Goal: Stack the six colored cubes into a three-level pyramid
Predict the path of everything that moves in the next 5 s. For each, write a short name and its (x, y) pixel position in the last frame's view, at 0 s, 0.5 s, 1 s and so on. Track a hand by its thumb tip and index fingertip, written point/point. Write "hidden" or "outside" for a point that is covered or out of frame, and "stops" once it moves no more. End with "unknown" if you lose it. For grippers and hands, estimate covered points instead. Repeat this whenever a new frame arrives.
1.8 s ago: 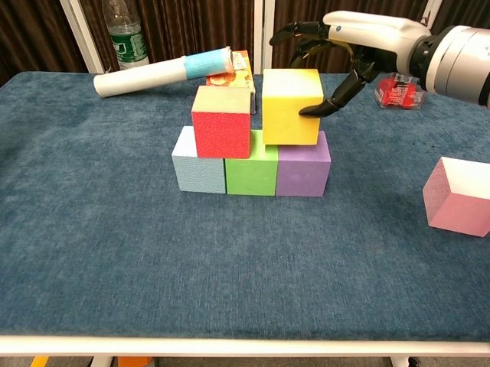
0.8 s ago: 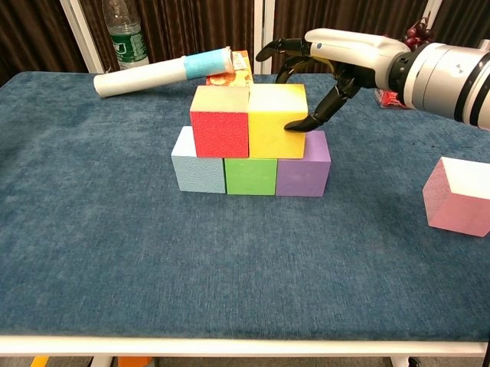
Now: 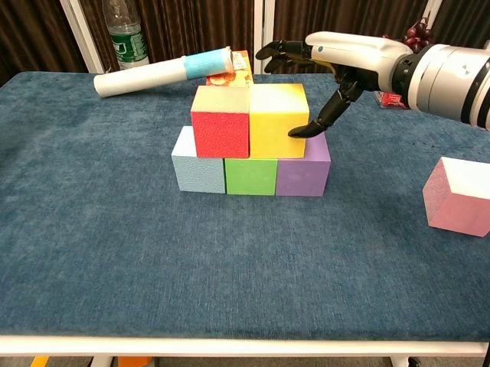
pink cube: (461, 196) (461, 196) (461, 196) (461, 196) (461, 196) (461, 196) (431, 155) (389, 130) (358, 146) (358, 146) (359, 139)
right robot hand: (289, 134)/(256, 57) (367, 87)/(345, 10) (469, 148)/(417, 61) outside (488, 206)/(423, 126) (488, 213)/(409, 150) (451, 173)/(402, 107) (399, 146)/(374, 82) (357, 164)/(324, 99) (368, 157)/(332, 87) (365, 150)/(339, 95)

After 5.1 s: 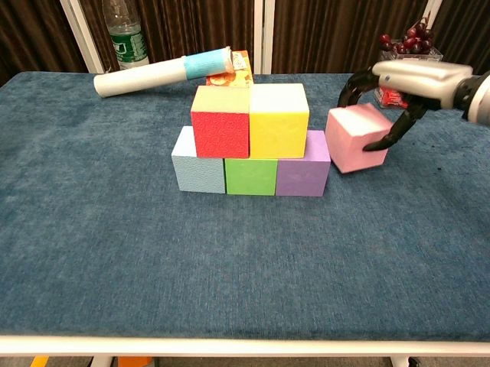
pink cube: (359, 137) (381, 57) (315, 32) (271, 50) (248, 65) (240, 70) (240, 70) (240, 70) (237, 64) (250, 50) (244, 59)
right robot hand: (364, 148)/(341, 98) (387, 70)/(360, 0) (318, 37)/(291, 0) (268, 58)/(244, 0) (243, 74)/(219, 6) (249, 79)/(232, 13) (264, 68)/(244, 4) (269, 89)/(245, 23) (250, 72)/(237, 18) (260, 59)/(253, 3) (253, 70)/(255, 17)

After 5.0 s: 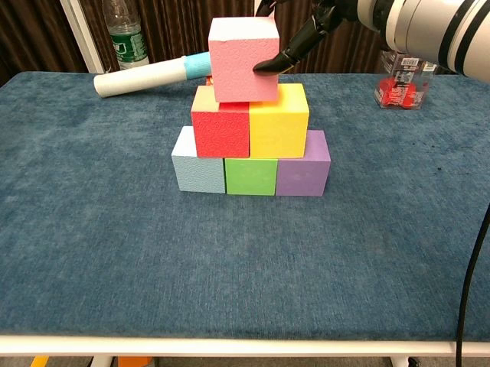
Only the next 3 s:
pink cube: (244, 59) (244, 65) (244, 68) stops
right robot hand: (253, 70)/(255, 17) (253, 76)/(256, 23) (253, 78)/(254, 25) (253, 81)/(254, 26) (288, 70)/(287, 22) (375, 33)/(366, 6) outside

